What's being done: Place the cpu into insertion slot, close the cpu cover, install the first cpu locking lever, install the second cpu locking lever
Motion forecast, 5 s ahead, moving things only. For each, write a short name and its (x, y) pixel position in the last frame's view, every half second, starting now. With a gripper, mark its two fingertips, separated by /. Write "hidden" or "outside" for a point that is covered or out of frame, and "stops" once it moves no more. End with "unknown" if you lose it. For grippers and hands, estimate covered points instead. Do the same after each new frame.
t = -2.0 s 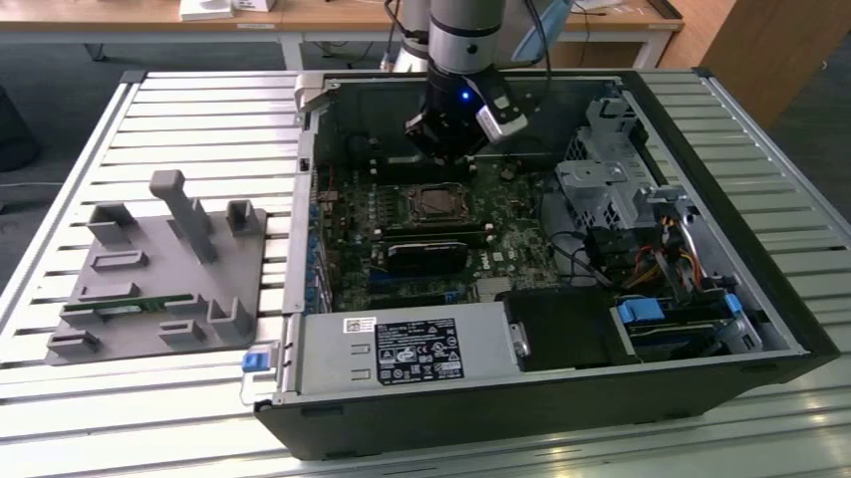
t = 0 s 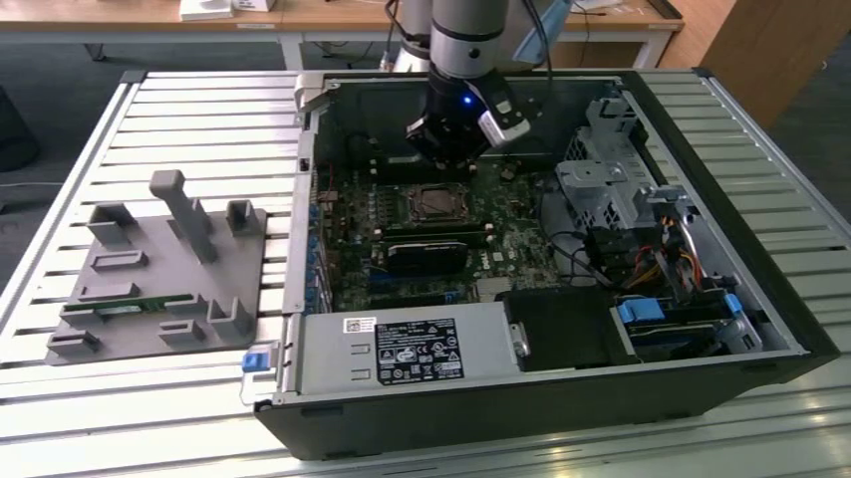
gripper: (448, 189)/(447, 189) (448, 192)/(448, 192) (449, 194)/(448, 194) (449, 195)/(449, 195) (450, 189)/(449, 189) (451, 181)/(451, 181) (452, 185)/(451, 185) (454, 193)/(453, 193) (456, 201)/(455, 201) (456, 205)/(455, 205) (455, 208)/(454, 208)

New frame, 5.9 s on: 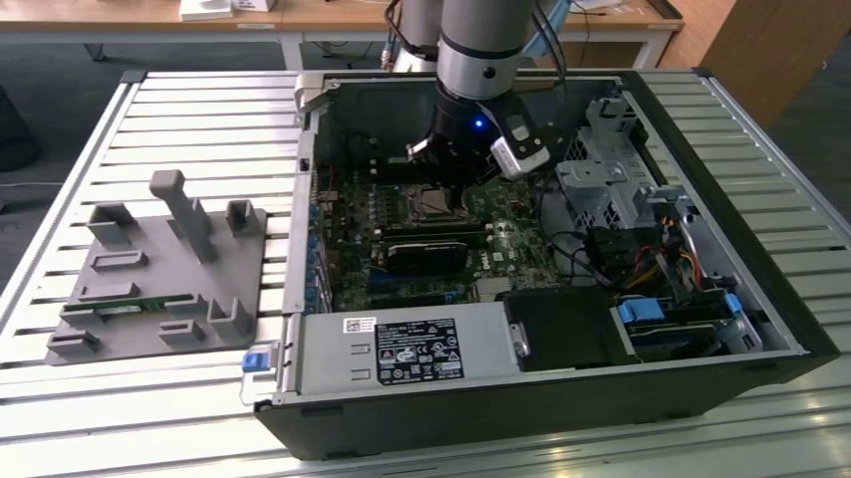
gripper: (453, 215)/(453, 215) (453, 216)/(452, 216) (453, 219)/(453, 219) (450, 220)/(449, 220) (449, 220)/(449, 220) (449, 220)/(448, 220) (444, 222)/(444, 222) (438, 225)/(437, 225) stops

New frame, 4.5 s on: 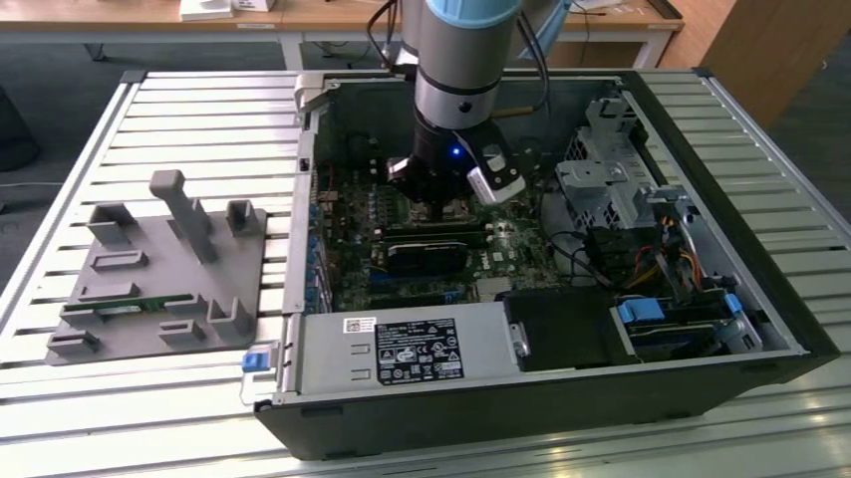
gripper: (436, 227)/(435, 227) (432, 227)/(431, 227) (429, 227)/(428, 227) (428, 230)/(428, 230) (427, 229)/(427, 229) (426, 231)/(426, 231) (424, 234)/(424, 234) (421, 235)/(421, 235) stops

